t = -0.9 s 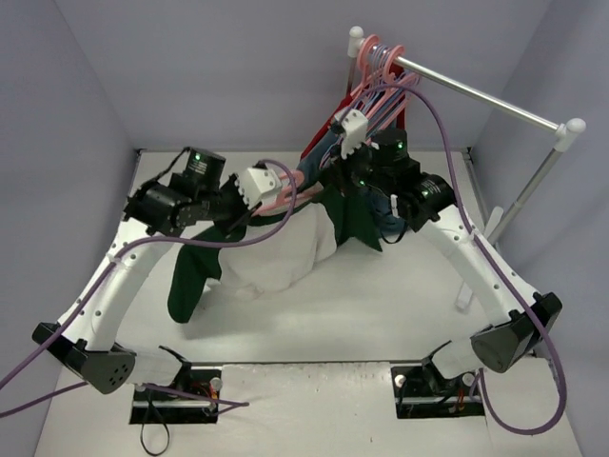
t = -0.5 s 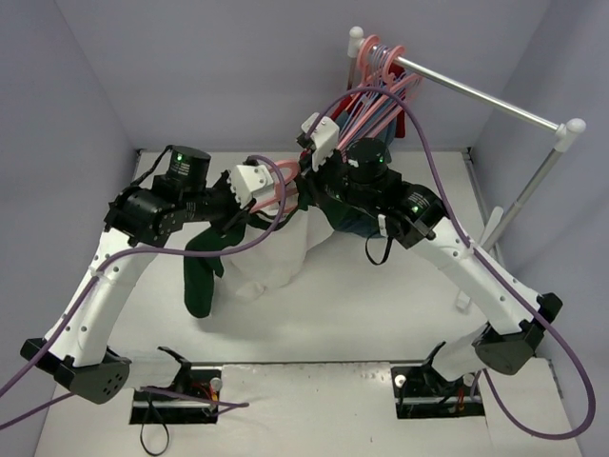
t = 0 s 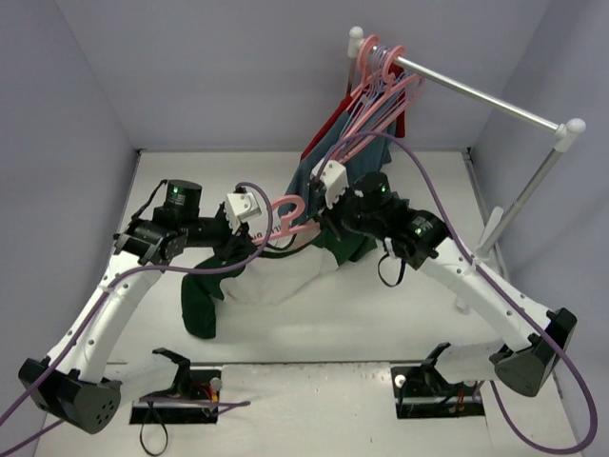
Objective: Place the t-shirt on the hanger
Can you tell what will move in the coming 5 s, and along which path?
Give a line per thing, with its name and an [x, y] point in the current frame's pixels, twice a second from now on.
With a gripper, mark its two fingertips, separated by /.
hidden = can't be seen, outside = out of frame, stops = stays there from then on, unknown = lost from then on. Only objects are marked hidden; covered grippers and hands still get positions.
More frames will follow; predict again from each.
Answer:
white and green t-shirt: [271, 272] [272, 269] [273, 269] [272, 271] [304, 202] [346, 215] [389, 234] [386, 240] [388, 257] [412, 236] [424, 204]
pink plastic hanger: [284, 227] [286, 223] [287, 223] [286, 230] [325, 140] [376, 145] [428, 158] [405, 179] [399, 208] [445, 152] [462, 116]
robot's left gripper: [256, 245]/[256, 245] [256, 238]/[256, 239] [257, 237]/[257, 238] [253, 240]/[253, 241] [138, 126]/[181, 153] [84, 137]/[139, 146] [127, 131]/[173, 140] [134, 141]/[179, 151] [145, 144]/[187, 155] [149, 143]/[188, 154] [157, 147]/[189, 156]
robot's right gripper: [319, 217]/[319, 216] [332, 213]/[344, 194] [325, 236]/[332, 211] [311, 245]/[311, 244] [351, 163]/[351, 161] [366, 205]/[367, 204] [452, 212]/[455, 211] [422, 228]/[424, 227] [420, 248]/[421, 247] [476, 200]/[478, 200] [478, 168]/[480, 167]

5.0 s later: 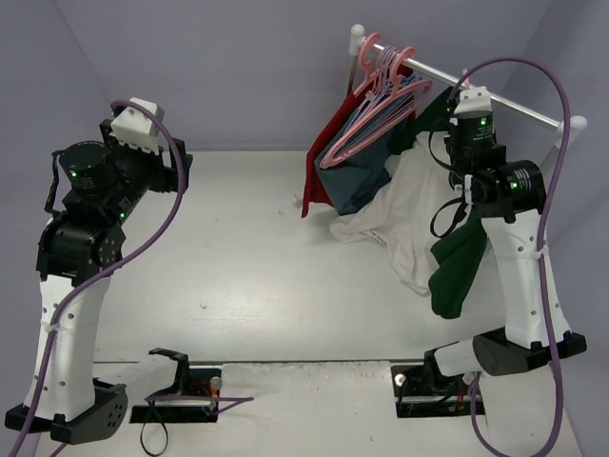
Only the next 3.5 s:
white and green t-shirt: [424, 205] [422, 198] [424, 190] [426, 189] [426, 185] [424, 185] [430, 192] [431, 192]
pink plastic hanger: [462, 116] [468, 112] [481, 110] [480, 115] [476, 118] [477, 121] [477, 125] [477, 126]
robot's left gripper: [156, 146]/[188, 155] [163, 165]/[197, 174] [164, 178]/[200, 185] [171, 182]/[205, 190] [167, 184]/[201, 191] [159, 181]/[197, 188] [138, 180]/[180, 188] [121, 232]/[164, 235]
robot's right gripper: [479, 167]/[481, 167] [468, 160]/[471, 160] [477, 158]/[479, 158] [468, 160]/[469, 161] [466, 161]/[467, 162] [448, 172]/[486, 182] [476, 187]/[524, 196] [484, 217]/[535, 227]

